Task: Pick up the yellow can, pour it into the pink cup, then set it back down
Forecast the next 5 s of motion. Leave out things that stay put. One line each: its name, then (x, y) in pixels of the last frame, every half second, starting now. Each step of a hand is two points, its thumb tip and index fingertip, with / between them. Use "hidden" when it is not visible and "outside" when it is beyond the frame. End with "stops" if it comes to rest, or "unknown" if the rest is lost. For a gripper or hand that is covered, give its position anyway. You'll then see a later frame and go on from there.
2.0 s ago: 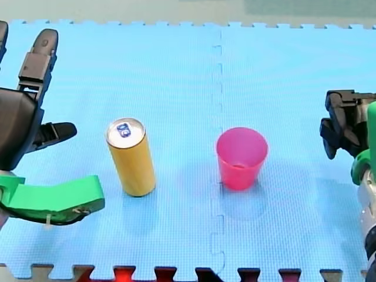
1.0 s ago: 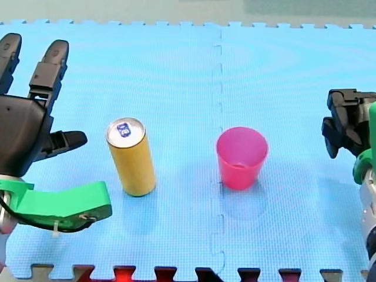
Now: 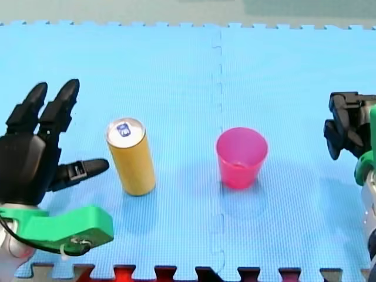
left robot hand: (107, 164)/(76, 81) (117, 177)/(93, 95) (117, 176)/(104, 103) (113, 167)/(108, 106) (117, 160)/(116, 107) (128, 169)/(129, 116) (131, 176)/(129, 123) (136, 169)/(132, 117) (141, 162)/(134, 111) (150, 156)/(142, 107) (156, 161)/(145, 112)
right robot hand: (335, 159)/(360, 145) (335, 160)/(360, 146) (335, 160)/(361, 146) (337, 160)/(363, 146) (338, 159)/(364, 145) (338, 160)/(365, 146) stops

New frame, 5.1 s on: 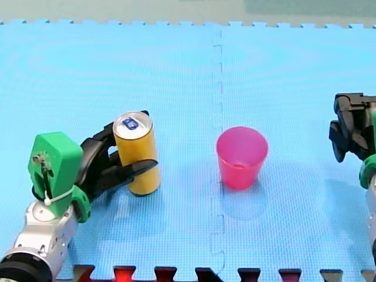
yellow can: (138, 155) (137, 148) (134, 142) (136, 126) (144, 100) (154, 77) (161, 70) (175, 73) (184, 82) (186, 87) (186, 86)
left robot hand: (157, 162)/(146, 113) (155, 157)/(140, 119) (150, 152)/(136, 118) (153, 141)/(138, 103) (163, 124)/(149, 75) (171, 106)/(163, 48) (174, 100)/(169, 41) (180, 103)/(186, 43) (187, 110)/(199, 53) (187, 114)/(205, 59) (186, 112)/(206, 59)
right robot hand: (340, 161)/(367, 147) (340, 161)/(367, 147) (340, 161)/(366, 148) (338, 161)/(365, 148) (336, 161)/(362, 147) (334, 161)/(359, 147) (331, 161)/(355, 148) (328, 160)/(352, 147) (325, 161)/(350, 146) stops

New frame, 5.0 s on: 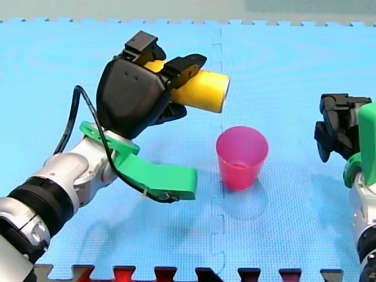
yellow can: (186, 86) (186, 86) (186, 86) (186, 86) (186, 85) (182, 81) (163, 81) (146, 90) (138, 101) (134, 111) (138, 127)
left robot hand: (186, 112)/(206, 59) (186, 112)/(205, 61) (186, 112)/(204, 63) (186, 112)/(204, 63) (186, 111)/(204, 62) (185, 109)/(200, 58) (176, 108)/(172, 53) (165, 113)/(146, 60) (157, 120)/(135, 74) (151, 125)/(126, 90) (155, 143)/(136, 105)
right robot hand: (324, 161)/(350, 147) (324, 161)/(350, 147) (324, 161)/(350, 147) (324, 161)/(350, 147) (326, 161)/(350, 147) (326, 160)/(351, 146) (328, 161)/(353, 147) (329, 161)/(354, 146) (330, 160)/(356, 146) stops

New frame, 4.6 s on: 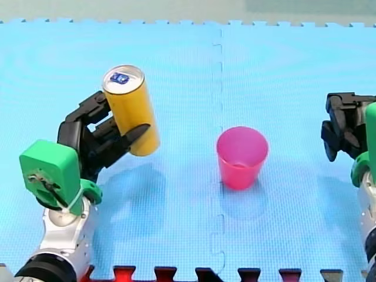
yellow can: (132, 112) (140, 131) (144, 146) (143, 151) (137, 155) (129, 159) (124, 161) (122, 163) (121, 162) (121, 161) (122, 159)
left robot hand: (149, 125)/(123, 92) (157, 147)/(139, 108) (162, 164)/(150, 120) (161, 170)/(150, 125) (154, 171)/(138, 130) (147, 174)/(127, 135) (142, 178)/(119, 139) (140, 180)/(117, 141) (139, 179)/(115, 140) (139, 179)/(112, 136) (140, 182)/(107, 131)
right robot hand: (331, 160)/(357, 146) (332, 161)/(358, 147) (335, 161)/(361, 147) (340, 161)/(367, 147) (341, 161)/(368, 147) (343, 161)/(370, 147) (343, 160)/(370, 145) stops

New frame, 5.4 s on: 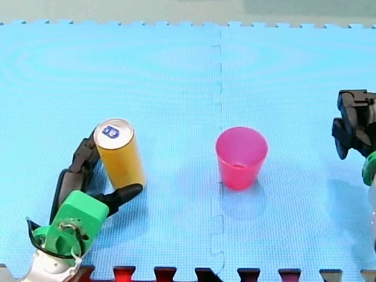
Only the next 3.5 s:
left robot hand: (142, 187)/(100, 125) (138, 186)/(100, 124) (123, 182)/(96, 123) (105, 182)/(84, 121) (86, 182)/(72, 119) (82, 181)/(73, 117) stops

